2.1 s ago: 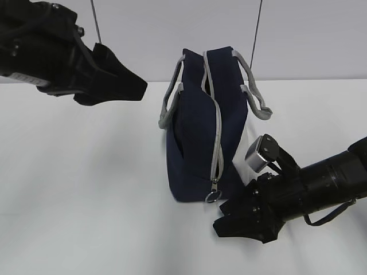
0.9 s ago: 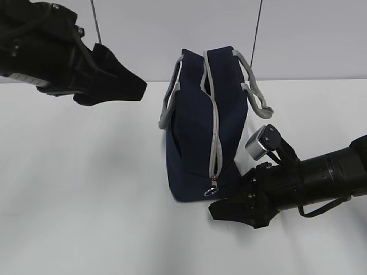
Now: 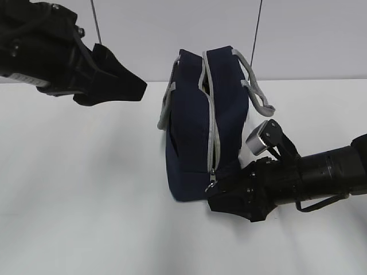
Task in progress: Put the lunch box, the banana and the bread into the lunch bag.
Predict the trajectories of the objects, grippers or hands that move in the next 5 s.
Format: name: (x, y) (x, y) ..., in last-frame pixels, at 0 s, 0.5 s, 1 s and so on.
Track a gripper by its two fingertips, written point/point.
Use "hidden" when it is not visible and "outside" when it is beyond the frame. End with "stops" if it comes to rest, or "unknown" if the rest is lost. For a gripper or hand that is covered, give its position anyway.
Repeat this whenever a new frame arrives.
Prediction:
robot's left gripper: (124, 81)/(142, 90) (124, 82)/(142, 90) (124, 82)/(142, 91) (124, 84)/(142, 93) (124, 85)/(142, 94) (124, 85)/(142, 94) (124, 85)/(142, 94) (124, 86)/(142, 95) stops
robot's right gripper: (211, 206)/(218, 190) (210, 206)/(217, 189) (210, 206)/(217, 189) (209, 205)/(217, 189) (206, 201)/(215, 186) (205, 201)/(213, 186) (202, 205)/(211, 189) (203, 194)/(209, 183) (207, 193)/(211, 188) (208, 193)/(211, 188) (209, 194)/(209, 194)

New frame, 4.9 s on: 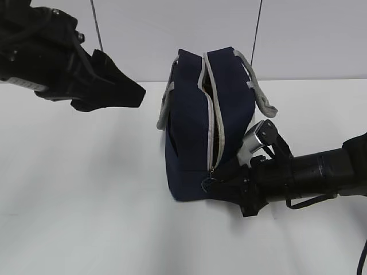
navy lunch bag: (207, 123) (207, 124) (207, 124) (207, 124) (207, 123) (208, 121) (207, 115) (207, 109) stops
robot's left gripper: (123, 87)/(141, 96) (123, 90)/(141, 99) (122, 90)/(141, 100) (122, 90)/(141, 100) (122, 90)/(141, 100) (122, 91)/(141, 101) (124, 103)/(141, 114) (141, 111)/(158, 122) (173, 124)/(188, 133) (172, 131)/(189, 144) (182, 114)/(199, 127)
robot's right gripper: (209, 194)/(209, 193) (210, 200)/(210, 200) (222, 193)/(222, 193) (234, 199)/(234, 199) (230, 187)/(230, 187) (225, 142)/(225, 142) (221, 106)/(221, 106) (218, 86)/(218, 86) stops

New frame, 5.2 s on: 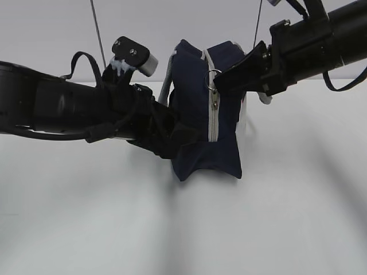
navy lunch bag: (207, 109) (207, 109) (207, 111) (206, 113) (206, 117) (206, 123) (205, 130) (206, 132) stops
robot's left gripper: (183, 120)/(199, 133) (186, 130)/(198, 139) (187, 132)/(192, 136) (189, 134)/(190, 135) (185, 157)/(186, 158) (185, 169)/(185, 170) (186, 170)/(187, 170) (183, 164)/(204, 167) (156, 121)/(172, 105) (171, 118)/(188, 102) (183, 113)/(183, 113)
robot's right gripper: (217, 86)/(217, 86) (217, 87)/(217, 87) (217, 87)/(217, 87) (216, 82)/(216, 82) (217, 55)/(217, 55) (204, 61)/(204, 61) (202, 48)/(202, 48) (194, 60)/(194, 60) (199, 68)/(199, 68) stops

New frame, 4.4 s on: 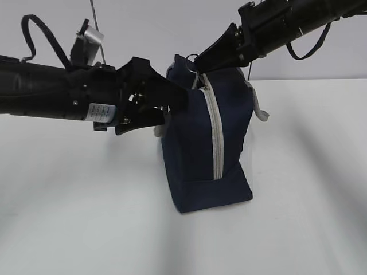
navy lunch bag: (207, 133) (207, 134) (207, 134) (207, 137) (206, 141) (205, 141) (205, 141) (205, 141) (204, 141) (209, 144) (205, 137)
robot's left gripper: (168, 115)/(185, 98) (182, 114)/(184, 112) (185, 115)/(185, 115) (189, 131)/(189, 131) (188, 139)/(189, 138) (142, 120)/(155, 96) (132, 71)/(147, 48) (165, 79)/(179, 60) (179, 76)/(181, 74) (194, 78)/(194, 78) (192, 56)/(192, 56)
robot's right gripper: (199, 68)/(199, 68) (199, 67)/(199, 67) (205, 50)/(205, 50) (196, 46)/(196, 46) (196, 52)/(196, 52) (198, 52)/(198, 52) (200, 52)/(200, 52) (200, 52)/(200, 52) (200, 52)/(200, 52) (195, 58)/(195, 58) (199, 66)/(199, 66)

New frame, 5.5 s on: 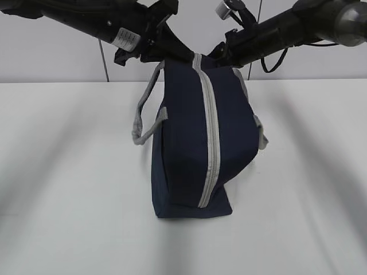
navy lunch bag: (201, 135) (194, 137) (191, 136) stops
robot's left gripper: (189, 58)/(190, 57) (158, 67)/(177, 55) (100, 74)/(124, 70) (47, 79)/(74, 78) outside/(10, 144) outside outside stops
robot's right gripper: (200, 71)/(200, 71) (207, 52)/(215, 51) (233, 61)/(244, 63) (270, 101)/(284, 103) (331, 142)/(349, 142) outside outside stops

